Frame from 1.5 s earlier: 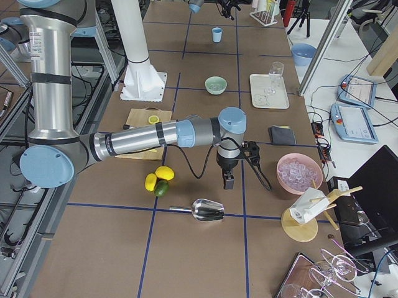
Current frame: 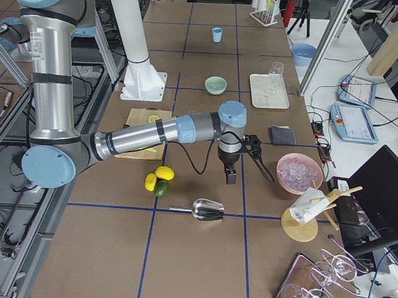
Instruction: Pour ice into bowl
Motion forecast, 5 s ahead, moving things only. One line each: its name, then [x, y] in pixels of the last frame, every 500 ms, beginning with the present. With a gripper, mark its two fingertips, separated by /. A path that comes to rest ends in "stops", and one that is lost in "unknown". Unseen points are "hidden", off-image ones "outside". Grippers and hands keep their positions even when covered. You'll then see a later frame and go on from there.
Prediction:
robot's right gripper: [227, 159]/[231, 178] [226, 134]/[232, 150] [221, 104]/[225, 118] [216, 85]/[217, 97] [218, 84]/[218, 94] [218, 87]/[217, 96] [216, 90]/[216, 95] [215, 90]/[215, 94] [215, 89]/[215, 89] [217, 84]/[217, 84] [224, 96]/[224, 96]

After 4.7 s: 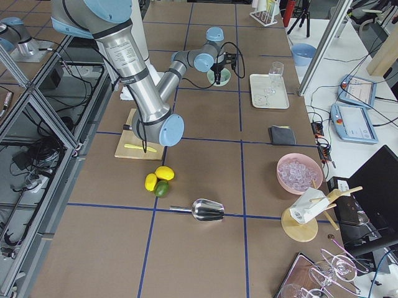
light green bowl: [219, 76] [217, 100] [216, 123] [214, 138] [211, 144] stops
robot's right gripper: [219, 85]/[219, 85] [225, 106]/[225, 107] [217, 133]/[217, 133] [212, 152]/[212, 152] [212, 155]/[212, 158] [218, 148]/[218, 162] [222, 158]/[225, 176] [219, 186]/[223, 207] [200, 211]/[202, 235] [209, 203]/[210, 227] [212, 199]/[213, 223]

